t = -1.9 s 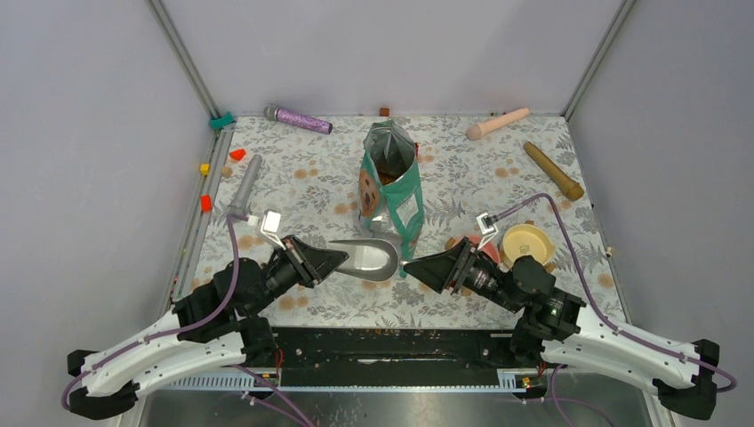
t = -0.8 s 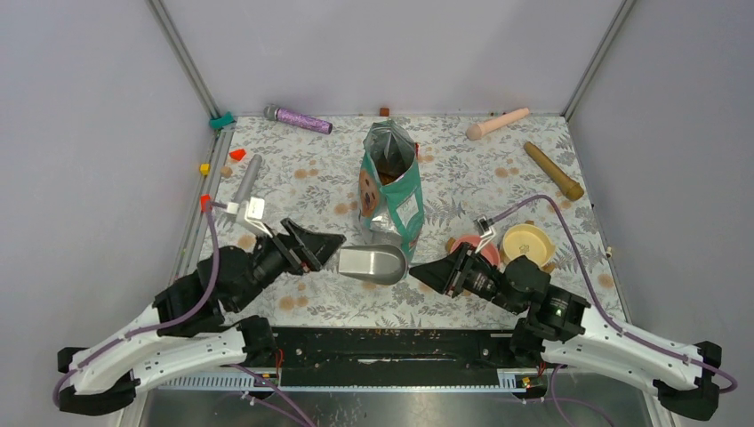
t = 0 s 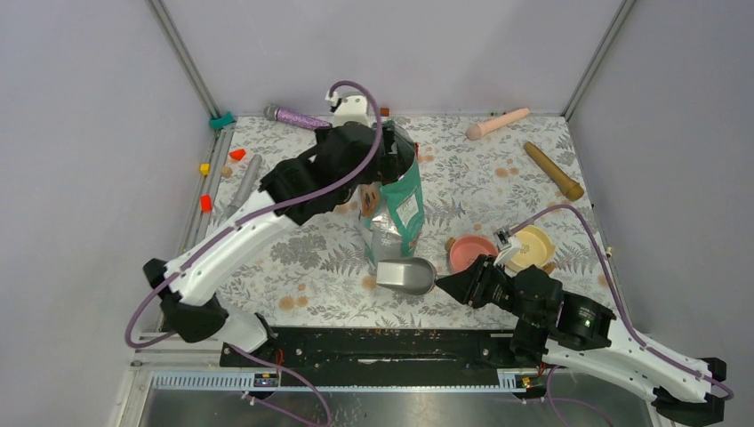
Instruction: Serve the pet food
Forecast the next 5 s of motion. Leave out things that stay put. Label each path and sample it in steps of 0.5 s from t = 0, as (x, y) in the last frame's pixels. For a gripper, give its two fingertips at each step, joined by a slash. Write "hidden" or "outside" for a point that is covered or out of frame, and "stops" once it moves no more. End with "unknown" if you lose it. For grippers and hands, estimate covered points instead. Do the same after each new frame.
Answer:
green pet food bag: (391, 192) (389, 195) (352, 197) (338, 202) (379, 216) (412, 228) (410, 227) (407, 226) (385, 223) (343, 223) (329, 226)
metal scoop: (411, 276) (411, 277) (416, 274) (433, 266) (482, 242) (522, 222) (475, 227) (430, 223) (394, 220) (353, 225) (348, 233)
robot's left gripper: (349, 158)/(391, 157) (373, 165)/(374, 165) (306, 162)/(306, 162) (280, 153)/(281, 153) (368, 168)/(368, 169) (439, 207)/(439, 208) (436, 204)/(437, 205) (426, 201)/(426, 202) (416, 200)/(417, 200) (368, 215)/(369, 215) (357, 220)/(357, 220)
robot's right gripper: (437, 281)/(442, 281) (436, 282)/(442, 281) (440, 279)/(446, 278) (446, 275)/(452, 275) (481, 252)/(487, 251) (560, 241)/(566, 242) (503, 239)/(511, 240) (466, 238)/(475, 239) (429, 240)/(438, 242) (379, 243)/(385, 245) (370, 245)/(374, 247)

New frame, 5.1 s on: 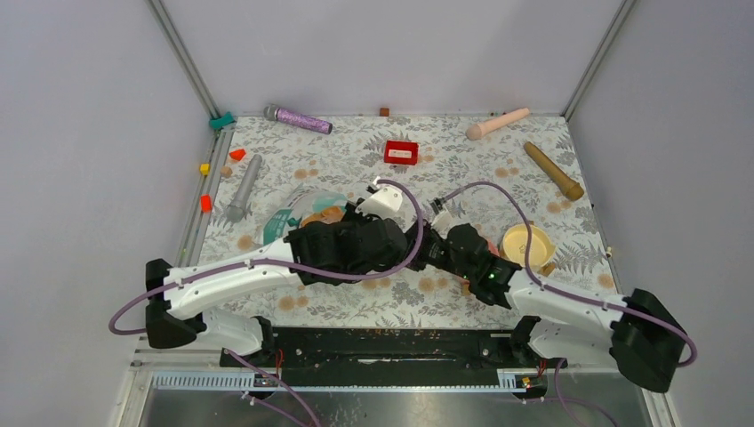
metal scoop: (350, 236) (369, 245) (373, 244) (380, 245) (386, 245) (388, 245) (392, 246) (402, 250) (413, 254) (425, 258) (441, 257)
robot's right gripper: (377, 247)/(380, 250) (401, 254)/(404, 256) (402, 251)/(405, 254) (417, 252)/(419, 255) (414, 253)/(415, 255) (417, 254)/(417, 256) (418, 254)/(418, 256) (433, 259)/(433, 261) (446, 265)/(446, 268) (456, 270)/(457, 272) (471, 268)/(473, 271)

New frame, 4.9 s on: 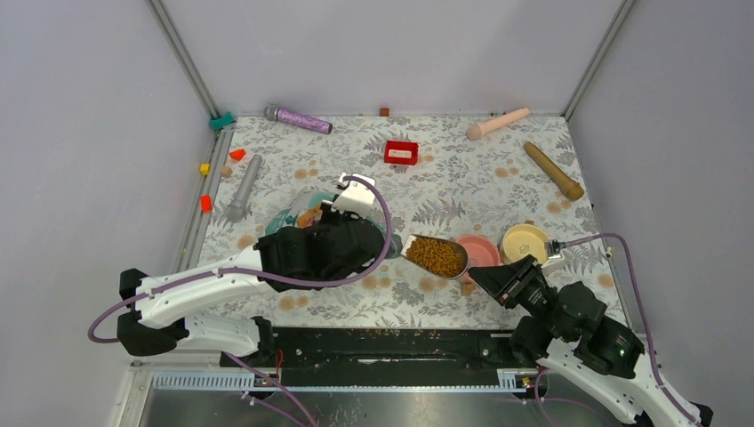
metal scoop: (438, 257) (458, 258) (488, 252) (499, 256) (501, 257) (492, 262) (498, 260) (503, 262) (504, 254) (501, 253) (468, 258)
robot's right gripper: (469, 268)/(471, 271) (484, 270)/(488, 274) (510, 265)/(514, 269) (518, 270)/(523, 274) (520, 271)/(524, 276) (512, 270)/(519, 275) (509, 268)/(517, 272) (512, 266)/(521, 269) (513, 261)/(523, 261) (516, 261)/(526, 261) (508, 259)/(514, 259)

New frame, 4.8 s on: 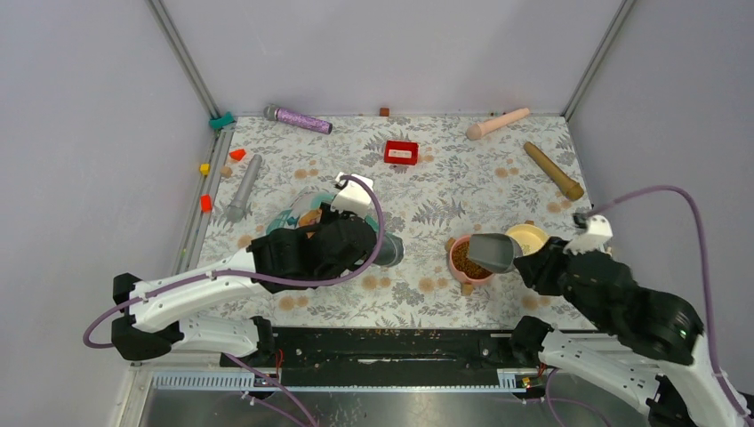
metal scoop: (496, 254) (408, 266) (381, 256) (354, 245) (337, 240) (342, 242) (359, 246) (380, 248) (388, 249) (393, 251) (415, 251)
robot's right gripper: (515, 259)/(524, 260) (443, 263)/(448, 261) (413, 234)/(420, 232) (385, 238)/(394, 237) (372, 248)/(380, 249) (365, 247)/(369, 248) (387, 250)/(391, 252) (410, 255)/(412, 256) (420, 258)/(421, 260) (420, 260)/(420, 263) (451, 261)/(452, 264)

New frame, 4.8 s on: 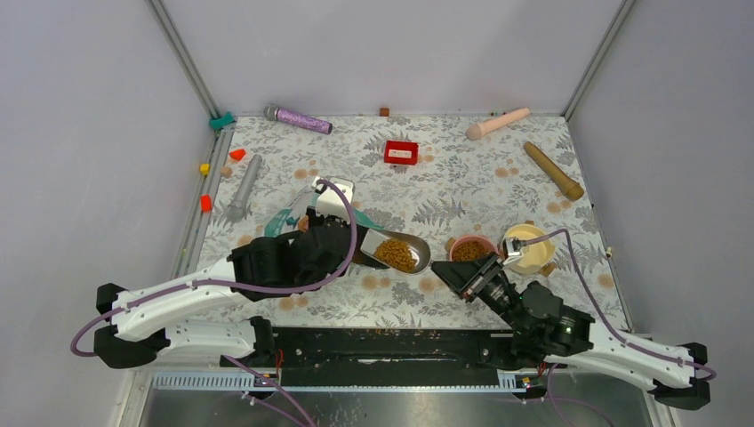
metal scoop: (399, 252) (448, 249) (498, 245) (502, 253) (503, 257) (505, 256) (509, 249) (504, 242) (464, 246) (415, 252) (378, 252)
robot's right gripper: (432, 262)/(433, 265) (480, 257)/(482, 260) (521, 258)/(525, 263) (521, 264)/(527, 268) (519, 264)/(526, 268) (514, 262)/(523, 264) (516, 257)/(526, 257) (518, 248)/(528, 249) (483, 246)/(492, 245) (436, 259)/(443, 254) (404, 249)/(412, 244)

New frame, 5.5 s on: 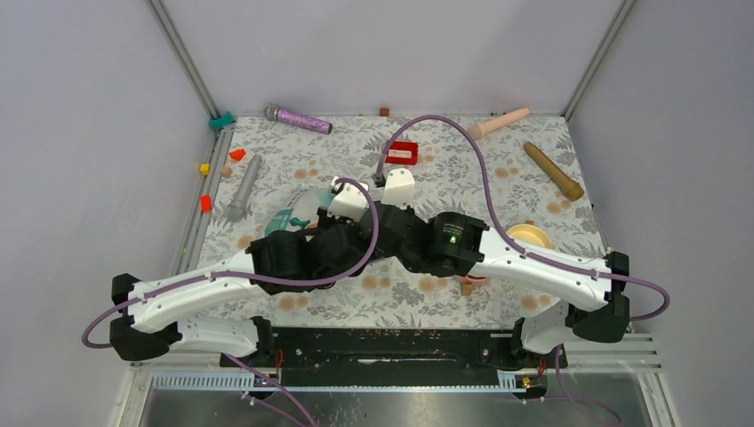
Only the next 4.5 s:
metal scoop: (337, 238) (335, 238) (332, 237) (327, 238) (337, 244) (354, 249) (372, 250) stops
robot's right gripper: (376, 233)/(386, 230) (359, 233)/(368, 232) (379, 244)/(388, 244) (362, 245)/(371, 245) (362, 249)/(368, 250) (378, 248)/(382, 250) (403, 252)/(407, 254) (409, 251)/(412, 254) stops

